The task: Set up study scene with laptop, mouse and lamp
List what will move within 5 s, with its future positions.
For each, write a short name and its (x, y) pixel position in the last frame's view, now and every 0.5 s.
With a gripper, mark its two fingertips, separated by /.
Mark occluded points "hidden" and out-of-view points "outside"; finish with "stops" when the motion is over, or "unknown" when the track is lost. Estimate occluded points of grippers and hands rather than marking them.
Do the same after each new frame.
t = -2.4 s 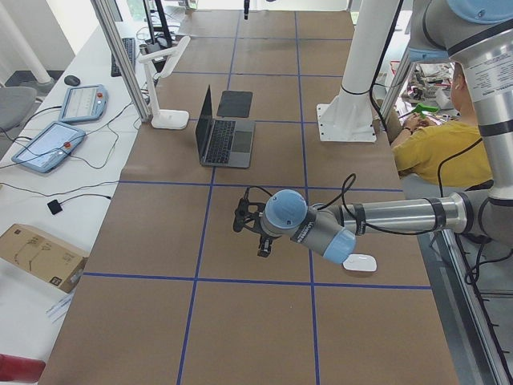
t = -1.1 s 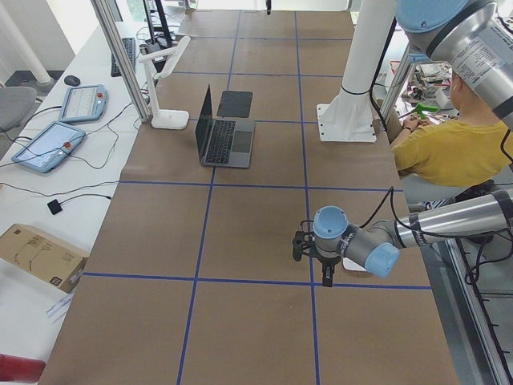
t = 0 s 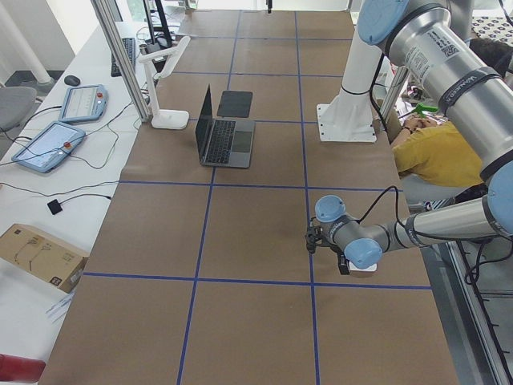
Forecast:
white computer mouse: (360, 263) (360, 263) (360, 263) (360, 263) (360, 263) (360, 264) hidden hidden hidden hidden (285, 157)
robot's left gripper: (346, 271)/(346, 248) (353, 272)/(352, 249) (357, 272)/(356, 249) (358, 273)/(358, 251) (359, 275)/(359, 253) (361, 272)/(362, 258) (362, 267)/(362, 253) (364, 245)/(364, 230) (351, 225)/(351, 211) (322, 199)/(322, 185) (290, 168)/(290, 155)

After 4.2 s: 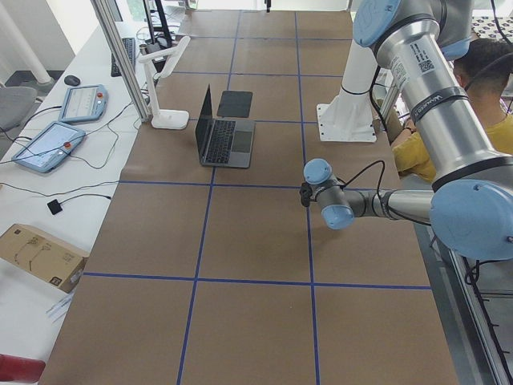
white computer mouse: hidden hidden (280, 146) (263, 113) (251, 106) (240, 102) (231, 98) (235, 99) (234, 100) (233, 103) (232, 109)
robot's left gripper: (340, 215)/(341, 201) (309, 187)/(309, 174) (279, 153)/(280, 141) (264, 119)/(264, 109) (247, 106)/(247, 97) (235, 101)/(235, 92) (232, 105)/(233, 98) (236, 106)/(236, 99) (235, 107)/(236, 99) stops

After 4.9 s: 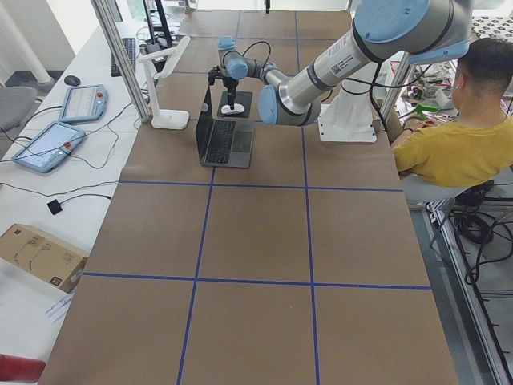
robot's left gripper: (233, 110)/(235, 99) (231, 108)/(234, 96) (225, 121)/(229, 107) (215, 150)/(223, 135) (202, 192)/(214, 175) (204, 246)/(218, 224) (209, 285)/(222, 258) (226, 287)/(237, 258) (225, 284)/(237, 255) (224, 282)/(236, 254) (223, 280)/(235, 251)
robot's right gripper: (270, 12)/(268, 4) (270, 12)/(268, 4) (270, 12)/(268, 3) (265, 11)/(263, 2) (260, 10)/(258, 2) (253, 3)/outside (252, 2)/outside (251, 3)/outside (250, 3)/outside stops

